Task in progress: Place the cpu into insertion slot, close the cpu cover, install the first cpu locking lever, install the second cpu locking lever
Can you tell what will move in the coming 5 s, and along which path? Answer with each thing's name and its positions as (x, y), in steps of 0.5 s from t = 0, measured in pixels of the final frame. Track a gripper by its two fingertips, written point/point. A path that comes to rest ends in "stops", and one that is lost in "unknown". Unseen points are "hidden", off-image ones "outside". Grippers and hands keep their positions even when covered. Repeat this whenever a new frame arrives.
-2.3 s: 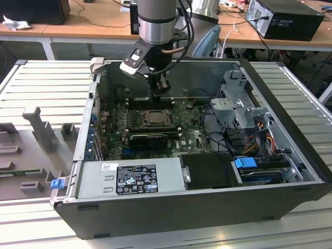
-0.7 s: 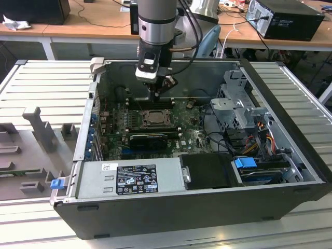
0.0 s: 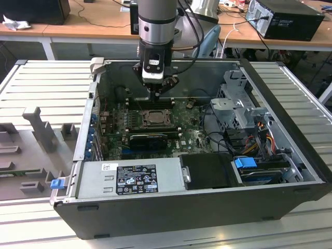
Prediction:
gripper: (154, 102)/(154, 102) (154, 102)/(154, 102) (154, 102)/(154, 102) (154, 102)/(153, 102) (153, 102)/(153, 102) (153, 102)/(153, 102) (152, 102)/(152, 102) (144, 103)/(144, 103) (137, 104)/(137, 104) (131, 104)/(130, 104) (129, 101)/(128, 101)

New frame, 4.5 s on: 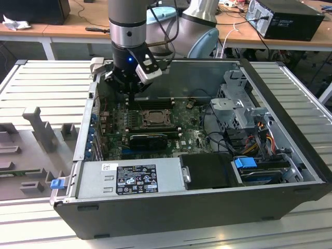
thin metal CPU locking lever: (139, 105) (139, 105) (139, 105) (142, 104) (148, 105) (153, 106) stops
gripper: (131, 104)/(130, 104) (129, 101)/(128, 101) (130, 99)/(130, 99) (136, 99)/(136, 99) (146, 98)/(146, 98) (151, 98)/(151, 98) (151, 95)/(151, 95) (152, 98)/(151, 98) (153, 102)/(153, 102) (156, 103)/(156, 103) (159, 105)/(158, 105)

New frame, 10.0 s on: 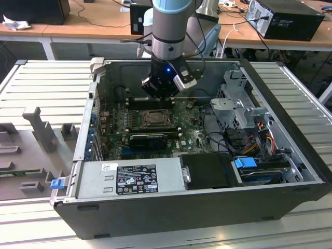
gripper: (162, 107)/(161, 107) (162, 108)/(162, 108) (162, 104)/(162, 104) (163, 103)/(162, 103) (163, 106)/(163, 106) (164, 112)/(164, 112) (164, 117)/(164, 117) (164, 121)/(163, 121) (160, 121)/(160, 121) (156, 122)/(156, 122) (153, 124)/(152, 124)

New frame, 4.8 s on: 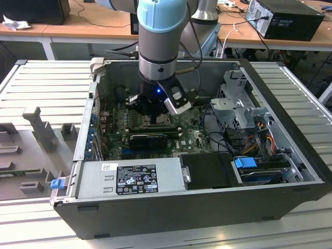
thin metal CPU locking lever: (155, 120) (155, 122) (155, 124) stops
gripper: (153, 123)/(153, 123) (151, 125)/(151, 125) (149, 125)/(148, 125) (147, 126)/(146, 126) (144, 126)/(144, 126) (144, 126)/(144, 126) (143, 129)/(143, 129) (142, 128)/(142, 128) (142, 127)/(142, 127) (141, 127)/(141, 127) (140, 122)/(140, 122)

